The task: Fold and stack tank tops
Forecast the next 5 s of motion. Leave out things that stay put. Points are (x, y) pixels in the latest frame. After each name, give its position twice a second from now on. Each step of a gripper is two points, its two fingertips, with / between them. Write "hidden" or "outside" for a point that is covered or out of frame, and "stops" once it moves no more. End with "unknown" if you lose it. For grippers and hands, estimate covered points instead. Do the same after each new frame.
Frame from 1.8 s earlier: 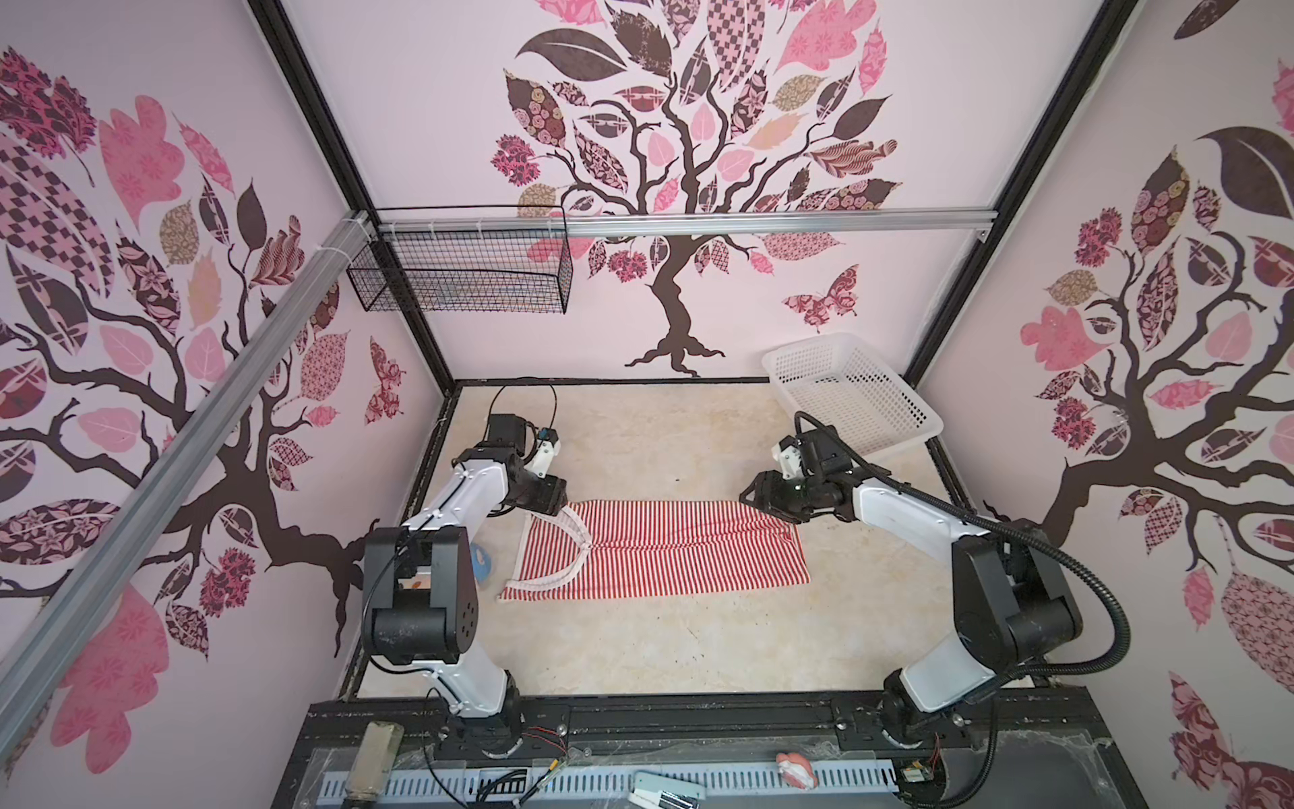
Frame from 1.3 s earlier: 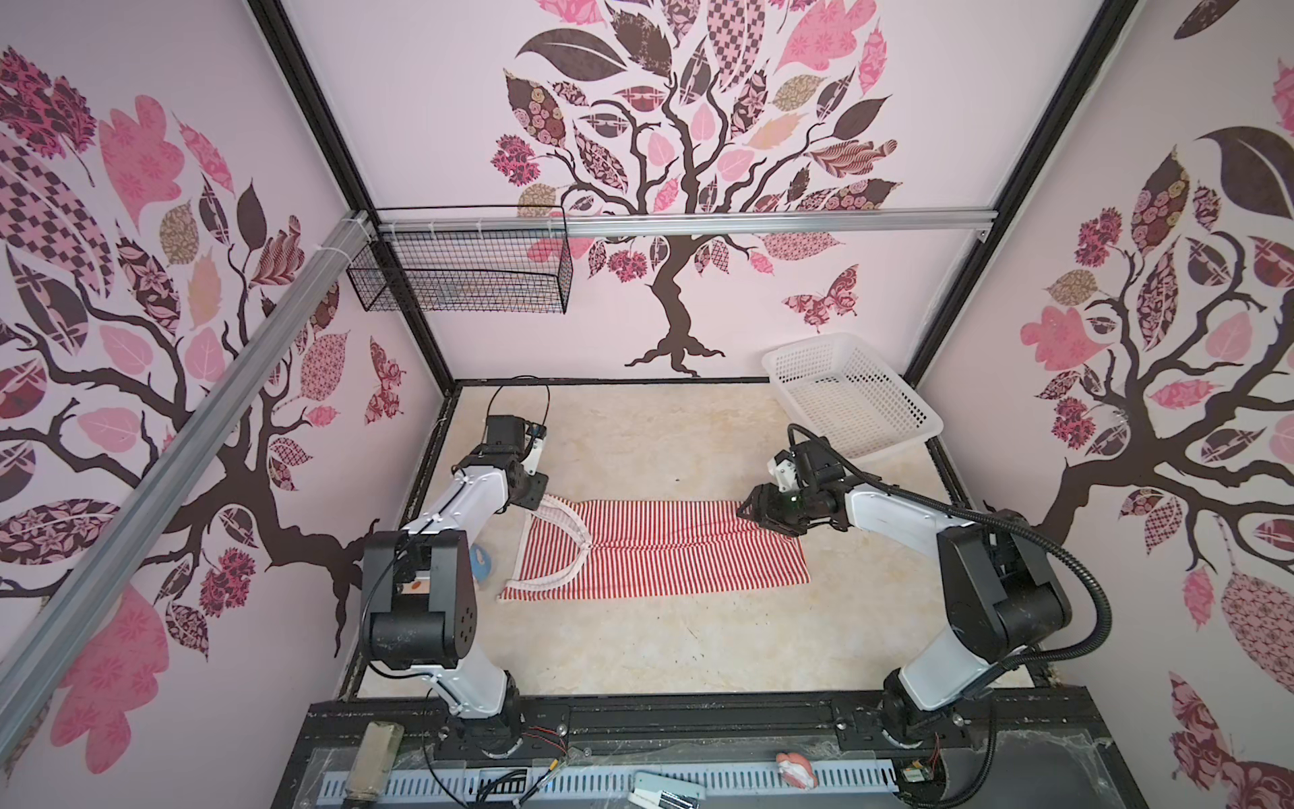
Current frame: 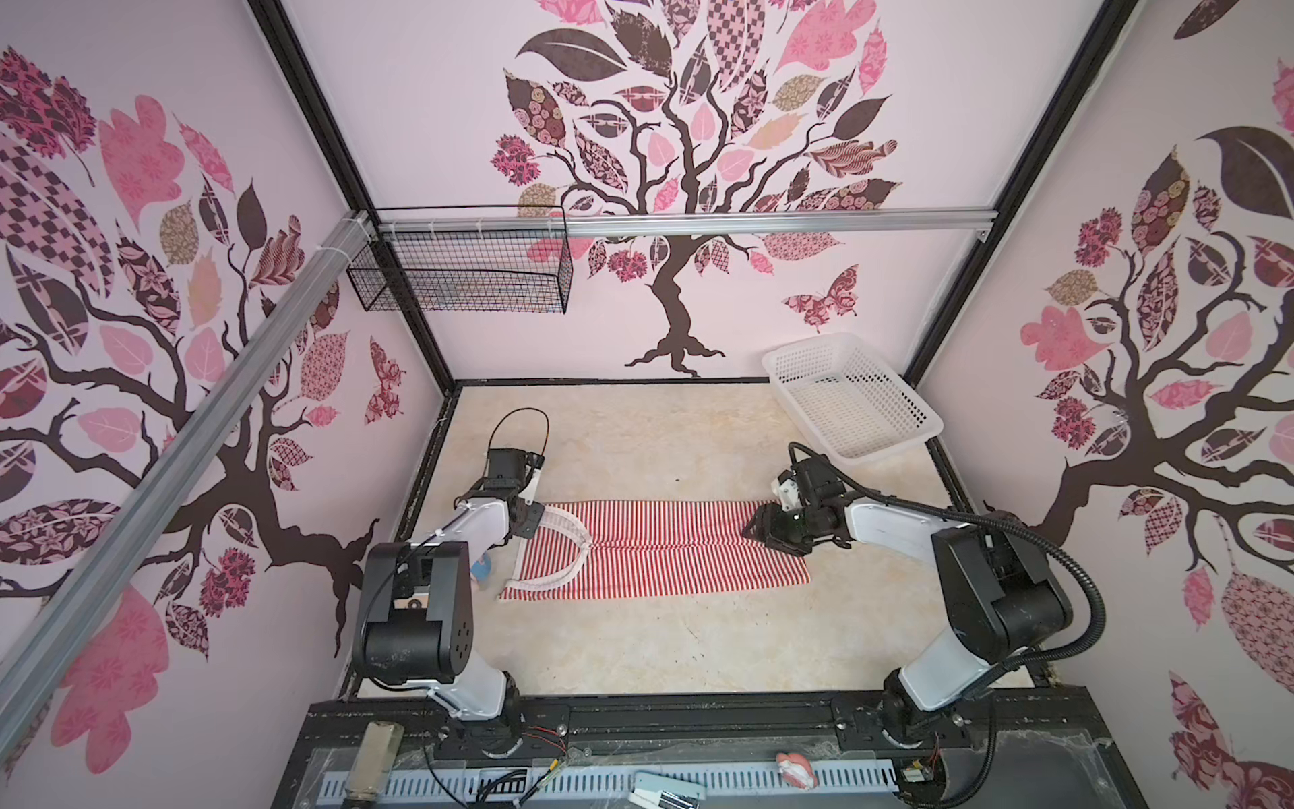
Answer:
red and white striped tank top: (659, 548) (661, 548) (663, 548) (663, 548) (663, 548) (663, 548) (666, 530) stops
robot's left gripper: (513, 513)/(520, 516) (508, 522)/(517, 525) (499, 514)/(521, 521) (523, 484)/(545, 489) (556, 520)/(572, 527) (555, 524)/(572, 531) (565, 490)/(581, 496) (581, 455)/(598, 462) (567, 448)/(588, 457) (574, 510)/(593, 517) (587, 521)/(604, 528)

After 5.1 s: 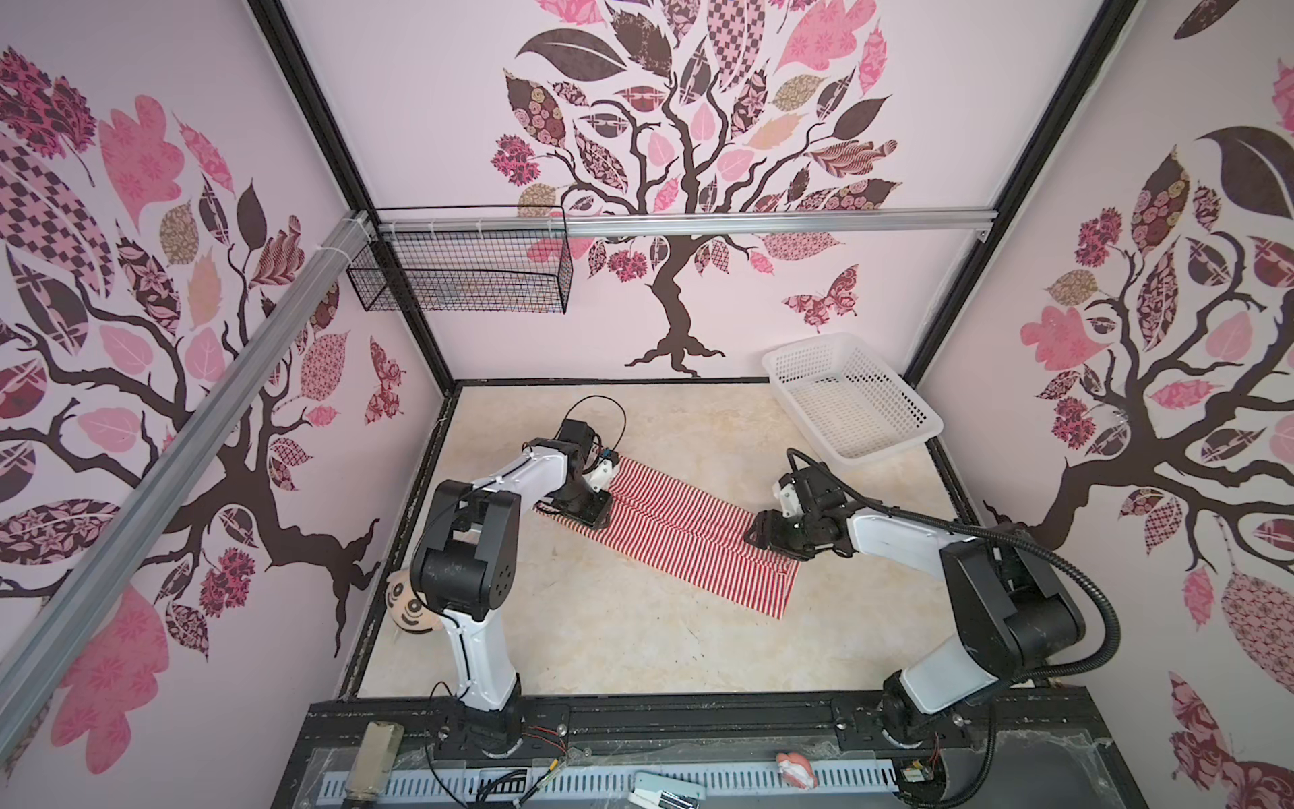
robot's left gripper: (589, 517)/(606, 525) (604, 485)/(621, 492) (620, 444)/(638, 452) (605, 488)/(624, 497) (610, 516)/(628, 525) (610, 516)/(628, 524) (625, 463)/(642, 471) (614, 459)/(631, 467) (585, 480)/(606, 492) (571, 534)/(590, 556) (594, 579)/(605, 603)
robot's right gripper: (744, 540)/(769, 548) (745, 556)/(771, 566) (715, 572)/(743, 578) (734, 529)/(764, 535) (731, 554)/(760, 560) (727, 559)/(754, 566) (699, 568)/(726, 575) (666, 572)/(695, 577) (676, 564)/(711, 568) (699, 572)/(741, 578) (706, 592)/(734, 602)

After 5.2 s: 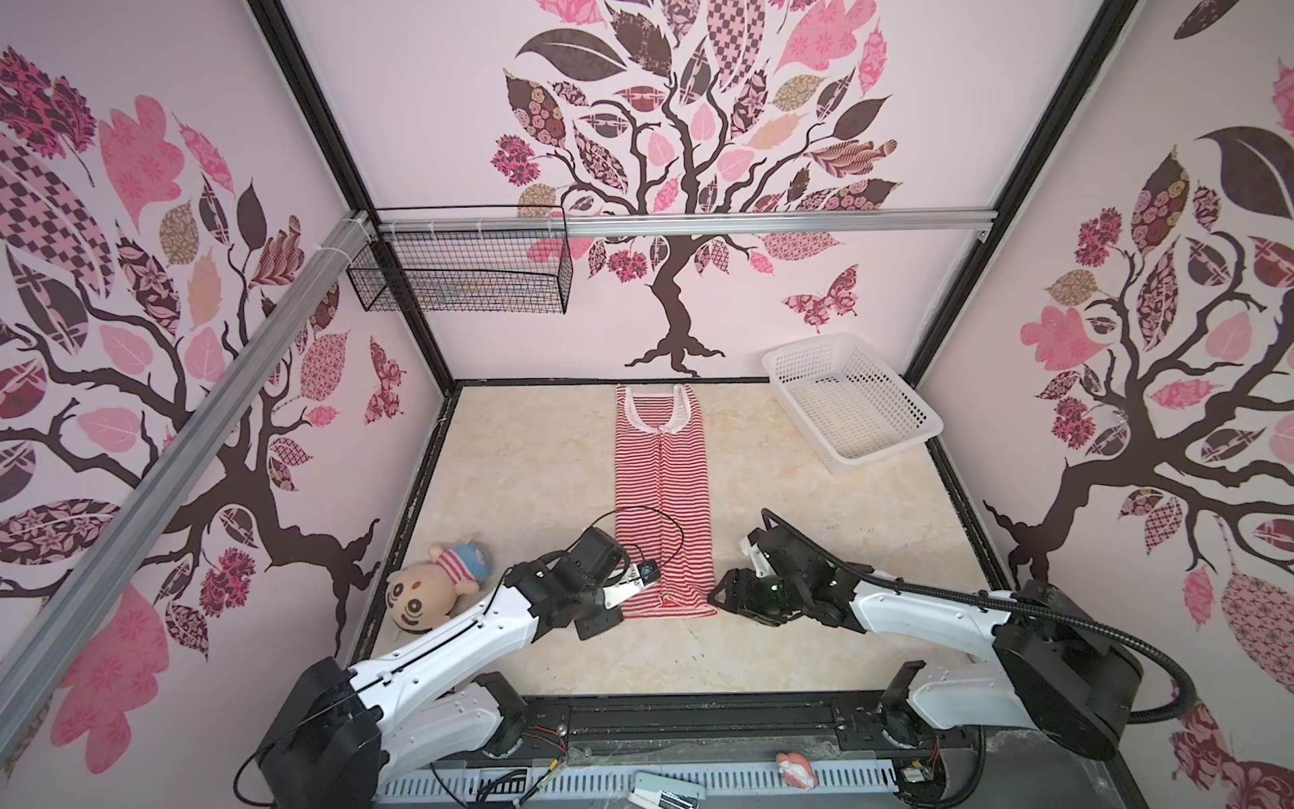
red and white striped tank top: (663, 508) (663, 508) (663, 508) (663, 508) (662, 508) (660, 511) (659, 508) (659, 496) (658, 486) (656, 478) (655, 473)
robot's left gripper: (605, 588)/(615, 615) (612, 589)/(621, 618) (618, 595)/(626, 623) (619, 599)/(624, 618) (625, 597)/(626, 601) (622, 608)/(623, 610) (626, 606)/(627, 608) (622, 552)/(623, 554) (622, 508)/(623, 510) (615, 487)/(616, 489) (618, 466)/(619, 468)
robot's right gripper: (708, 599)/(734, 609) (708, 607)/(731, 618) (703, 604)/(723, 615) (698, 603)/(713, 612) (702, 606)/(705, 608) (703, 601)/(704, 601) (708, 590)/(709, 592) (698, 540)/(700, 542) (695, 500)/(697, 502) (692, 482)/(693, 484) (686, 456)/(687, 458)

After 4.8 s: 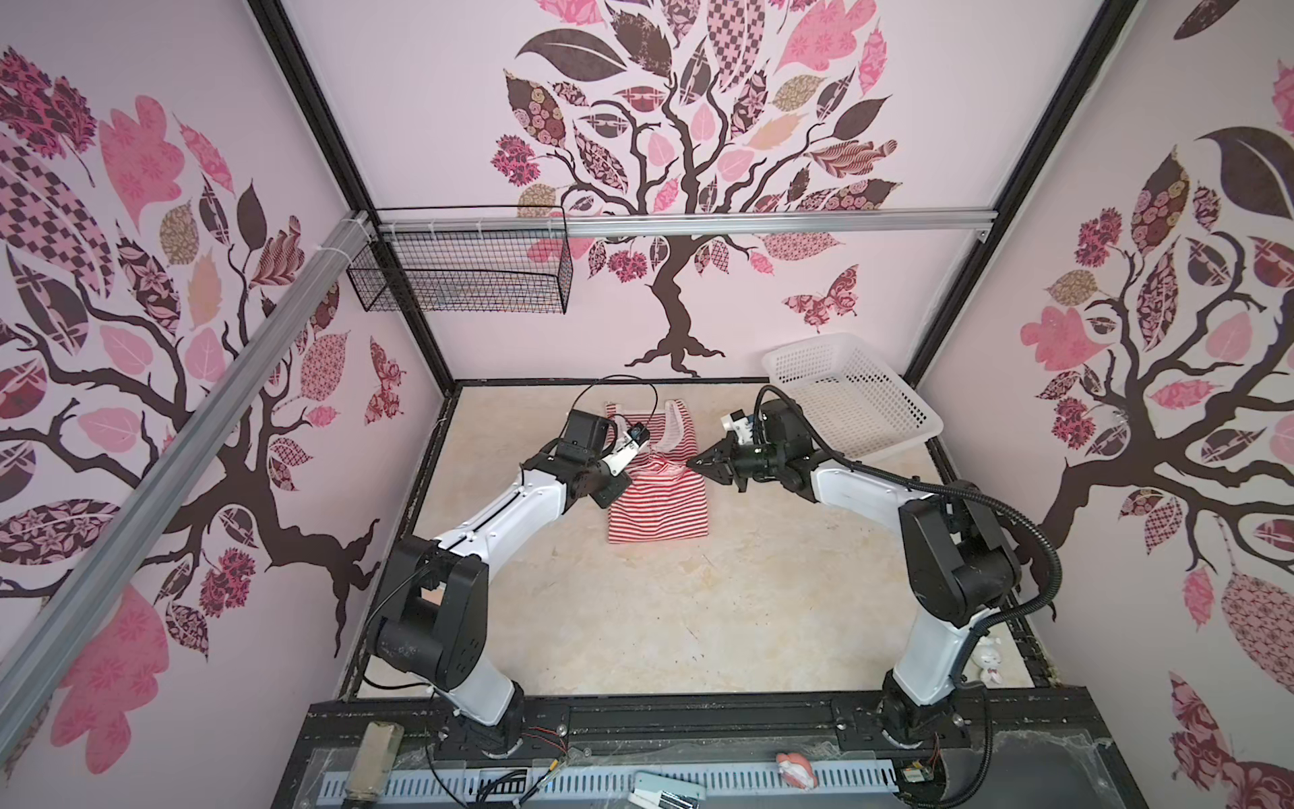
red and white striped tank top: (655, 473) (655, 473) (655, 473) (655, 473) (655, 473) (655, 473) (655, 475) (659, 477) (659, 477) (669, 498) (681, 534)
robot's left gripper: (617, 473)/(618, 475) (612, 471)/(614, 472) (614, 469)/(616, 471) (601, 468)/(615, 481) (593, 457)/(613, 473) (605, 509)/(622, 522) (594, 543)/(610, 556) (599, 521)/(616, 537) (609, 532)/(622, 542) (613, 563)/(618, 567) (605, 592)/(612, 602)
robot's right gripper: (687, 463)/(688, 465) (684, 457)/(685, 459) (685, 464)/(686, 467) (681, 446)/(688, 463) (688, 449)/(704, 472) (676, 505)/(693, 519) (683, 520)/(700, 533) (685, 499)/(706, 514) (679, 511)/(696, 526) (683, 548)/(700, 561) (699, 587)/(720, 600)

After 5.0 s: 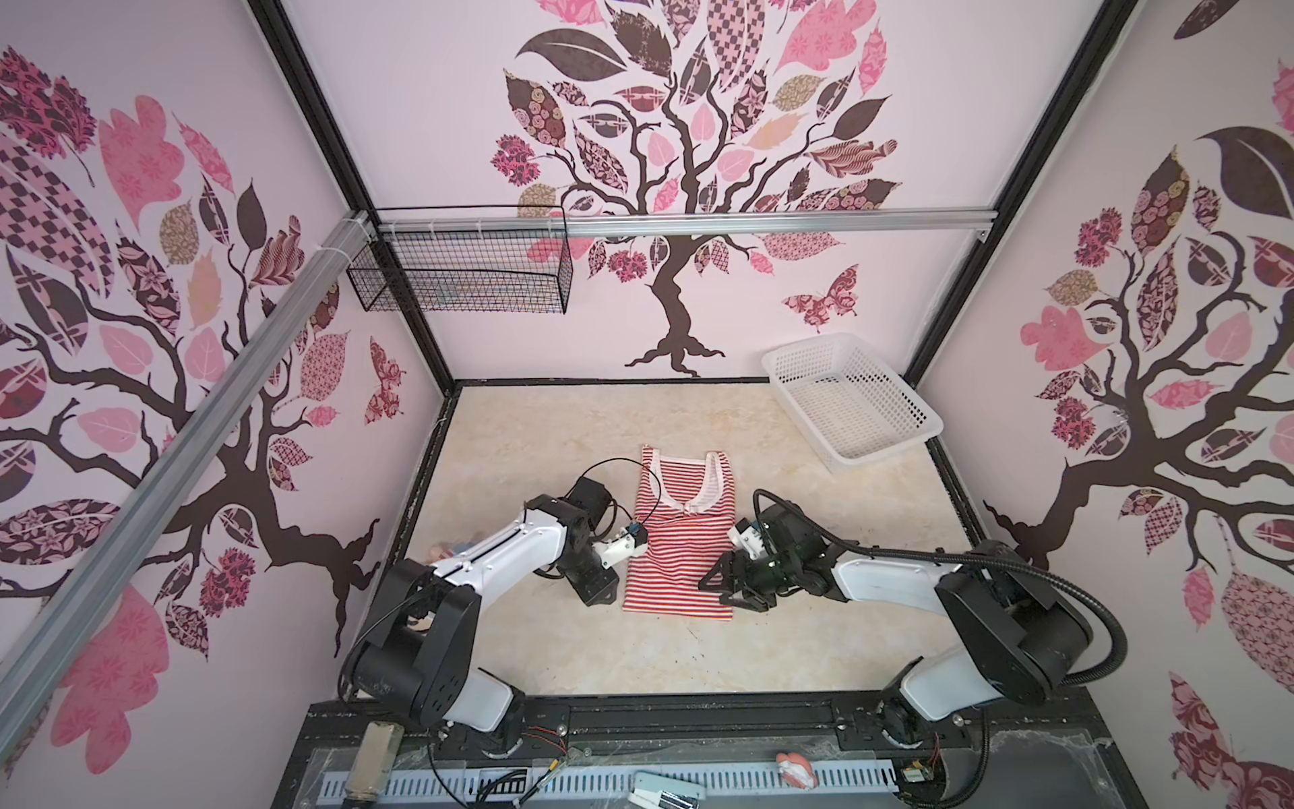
robot's left gripper: (605, 592)/(612, 602) (584, 510)/(600, 526) (612, 496)/(627, 508) (629, 517)/(641, 526) (632, 521)/(643, 529) (642, 521)/(643, 522) (644, 512)/(645, 513) (637, 500)/(646, 507) (630, 503)/(641, 512) (642, 548)/(650, 556) (634, 568)/(642, 574)
robot's right gripper: (699, 587)/(720, 600) (689, 547)/(711, 561) (694, 552)/(714, 567) (695, 555)/(715, 570) (698, 560)/(719, 575) (698, 561)/(719, 576) (698, 560)/(719, 575) (697, 559)/(718, 574) (700, 529)/(716, 542) (670, 530)/(684, 540) (679, 522)/(692, 533)

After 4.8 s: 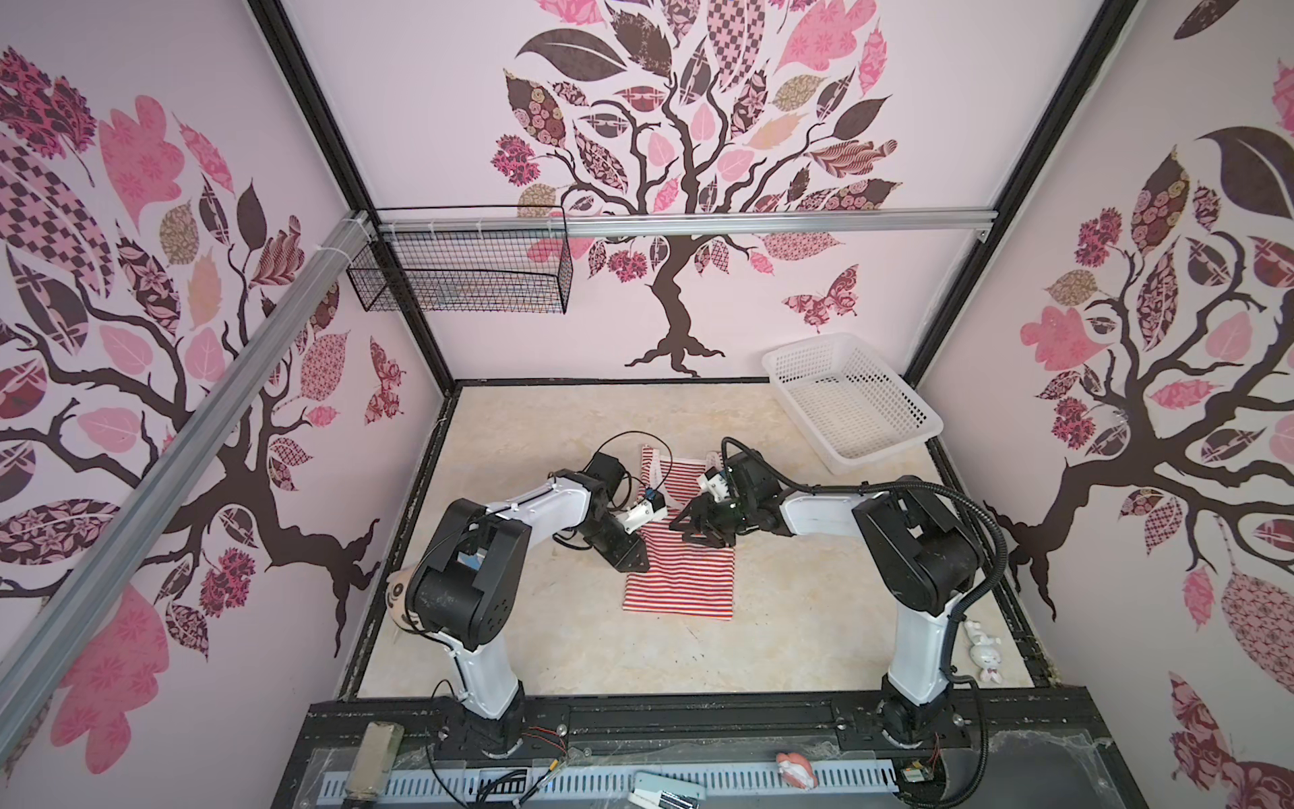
robot's left gripper: (638, 563)/(646, 570) (632, 567)/(640, 573) (638, 528)/(647, 536) (635, 512)/(647, 520) (631, 510)/(643, 517) (622, 506)/(634, 514) (599, 514)/(613, 525) (598, 570)/(608, 589) (611, 593)/(621, 626) (622, 591)/(631, 618) (631, 595)/(635, 613)
robot's right gripper: (670, 526)/(683, 537) (682, 510)/(695, 521) (690, 497)/(707, 509) (715, 516)/(738, 530) (715, 513)/(729, 522) (707, 514)/(722, 525) (712, 509)/(733, 524) (737, 589)/(751, 599) (731, 601)/(748, 613) stops

